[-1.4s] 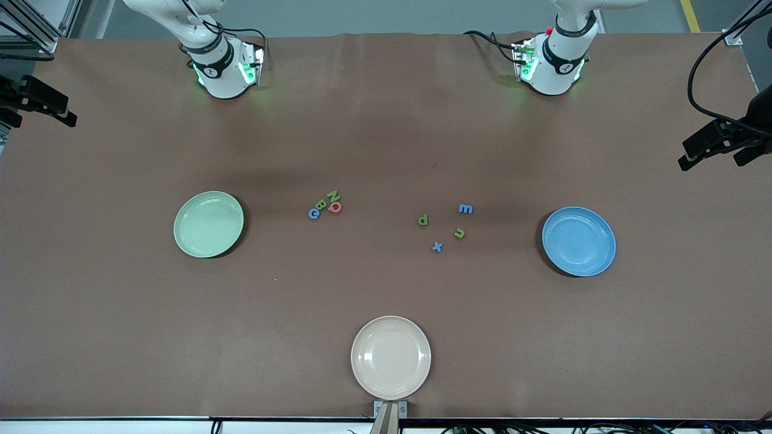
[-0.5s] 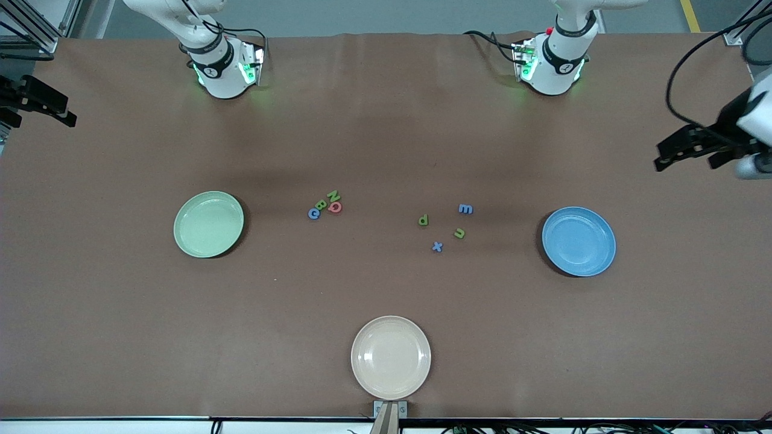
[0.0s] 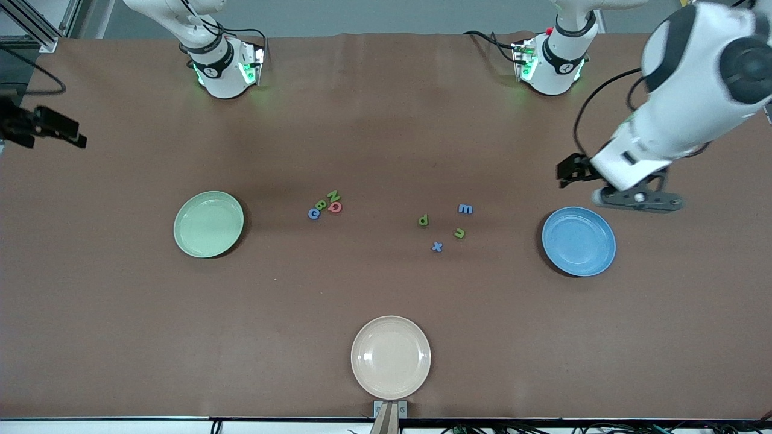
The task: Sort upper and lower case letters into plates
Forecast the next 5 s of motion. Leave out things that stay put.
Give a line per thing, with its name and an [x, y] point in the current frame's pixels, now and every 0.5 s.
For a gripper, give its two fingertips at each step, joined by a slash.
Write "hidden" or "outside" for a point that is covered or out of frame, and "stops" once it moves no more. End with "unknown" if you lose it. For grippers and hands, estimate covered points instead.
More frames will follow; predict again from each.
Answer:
robot's left gripper: [561, 185]/[605, 190] [492, 204]/[529, 208] [461, 213]/[495, 220] [450, 222]/[482, 229] [445, 228]/[476, 236] [447, 230]/[473, 237] [450, 233]/[469, 238] [453, 234]/[466, 238] [456, 235]/[465, 238] [498, 232]/[508, 234] [554, 236]/[564, 238]
robot's right gripper: [36, 145]/[84, 145] [75, 189]/[116, 195] [173, 207]/[205, 219] [248, 207]/[275, 221] [290, 208]/[314, 221] [301, 211]/[318, 221] [305, 212]/[321, 221] [308, 214]/[317, 220] [282, 216]/[291, 221] [207, 218]/[217, 222] [199, 217]/[209, 220]

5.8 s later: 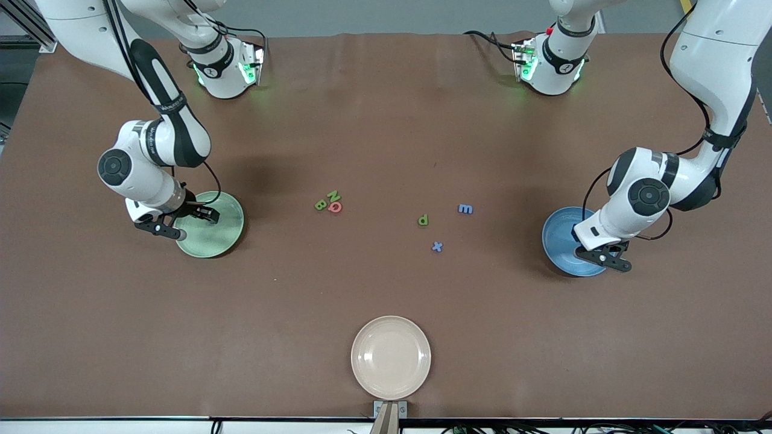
robot's left gripper: [584, 246]/[594, 249] [583, 246]/[596, 251] [552, 237]/[586, 246] [483, 222]/[516, 222] [457, 215]/[488, 216] [449, 208]/[479, 211] [452, 209]/[477, 211] [458, 210]/[473, 212] [463, 210]/[476, 211] [506, 218]/[520, 220] [559, 227]/[573, 230]
robot's right gripper: [197, 215]/[215, 220] [231, 211]/[257, 223] [294, 201]/[316, 218] [305, 204]/[321, 218] [314, 201]/[326, 212] [316, 204]/[323, 210] [263, 219]/[270, 223] [219, 222]/[227, 226] [213, 222]/[221, 225] [217, 222]/[225, 225] [214, 220]/[233, 227]

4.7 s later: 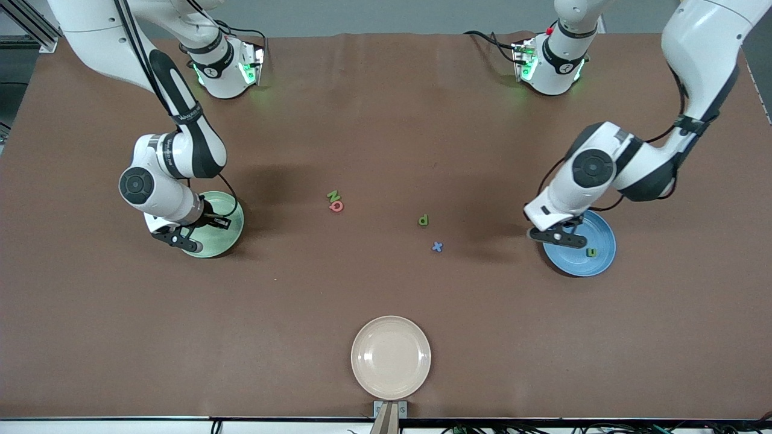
red letter Q: [335, 207] [335, 207] [335, 207] [335, 207] hidden hidden hidden hidden hidden hidden [192, 225]
robot's left gripper: [535, 223]/[550, 226] [575, 229]/[589, 233] [584, 232]/[598, 237] [582, 233]/[599, 238] [564, 233]/[597, 243] [495, 230]/[529, 237] [450, 228]/[482, 235] [435, 235]/[467, 242] [424, 240]/[454, 246] [427, 242]/[449, 247] [429, 246]/[447, 249]
robot's right gripper: [217, 223]/[226, 226] [225, 215]/[255, 221] [288, 202]/[319, 206] [318, 201]/[346, 205] [326, 200]/[351, 203] [327, 205]/[348, 208] [331, 208]/[344, 210] [305, 219]/[318, 221] [221, 226]/[235, 225] [180, 229]/[193, 227] [180, 229]/[196, 226]

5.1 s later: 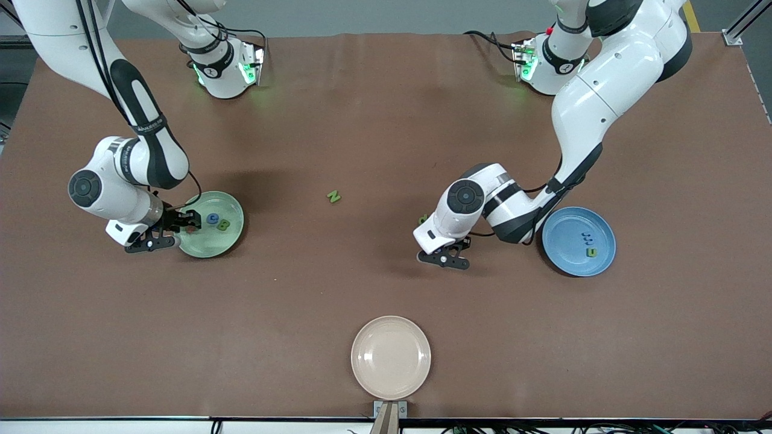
green letter N: [334, 197] [334, 197] [334, 197] [334, 197] hidden hidden [334, 197] hidden hidden [202, 238] [202, 242]
robot's left gripper: [430, 246]/[446, 249] [432, 247]/[444, 249] [432, 247]/[441, 248] [458, 237]/[468, 239] [535, 235]/[545, 237] [569, 241]/[579, 243] [569, 234]/[578, 237] [567, 233]/[580, 237] [552, 225]/[586, 234] [477, 210]/[512, 213] [419, 213]/[450, 206]
robot's right gripper: [179, 229]/[198, 226] [198, 222]/[229, 221] [263, 204]/[292, 212] [310, 185]/[331, 204] [320, 188]/[335, 206] [330, 189]/[342, 204] [333, 195]/[339, 202] [290, 210]/[298, 216] [226, 223]/[236, 228] [193, 237]/[204, 240] [195, 241]/[206, 244]

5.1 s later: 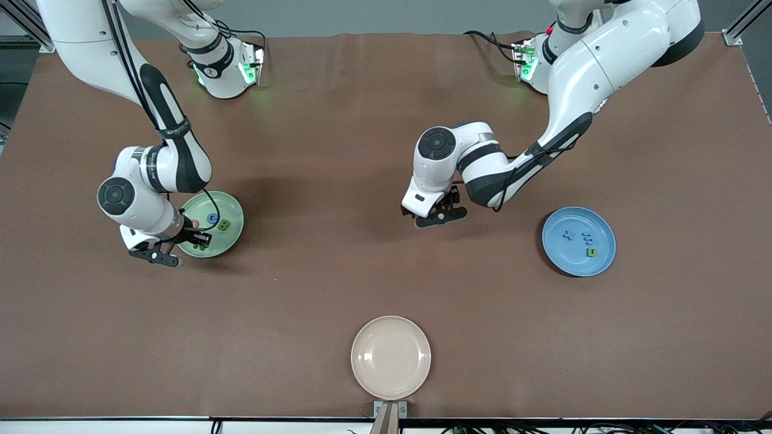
robot's left gripper: [413, 216]/[443, 208] [410, 228]/[439, 219] [408, 227]/[433, 220] [412, 227]/[430, 221] [413, 226]/[429, 221] [414, 226]/[429, 221] [417, 224]/[426, 222] [418, 226]/[426, 223] [462, 234]/[472, 233] [533, 251]/[543, 251] [572, 259]/[582, 259]
robot's right gripper: [194, 241]/[206, 244] [182, 238]/[212, 243] [136, 232]/[174, 234] [73, 232]/[114, 234] [61, 220]/[105, 222] [47, 221]/[93, 223] [50, 218]/[95, 222] [44, 196]/[88, 200] [42, 181]/[87, 185] [42, 173]/[87, 178] [32, 156]/[79, 160]

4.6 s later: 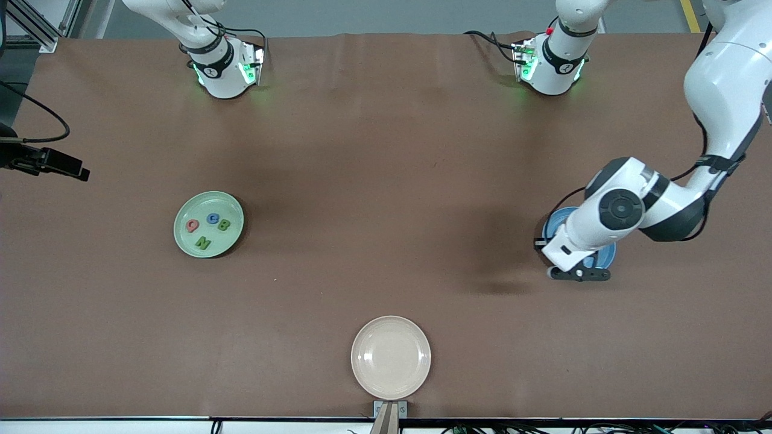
robot's left gripper: [544, 253]/[554, 253] [573, 259]/[583, 260] [574, 258]/[584, 259] [569, 256]/[587, 258] [567, 257]/[600, 260] [567, 258]/[600, 260] [573, 254]/[606, 258] [611, 229]/[646, 237] [636, 213]/[675, 220] [655, 208]/[697, 214] [684, 185]/[731, 189]
robot's right gripper: [42, 171]/[86, 176] [30, 151]/[77, 155] [29, 138]/[77, 141] [25, 125]/[74, 128] [24, 122]/[73, 126] [22, 109]/[72, 112] [21, 109]/[72, 111] [14, 114]/[67, 115] [19, 118]/[70, 118] stops

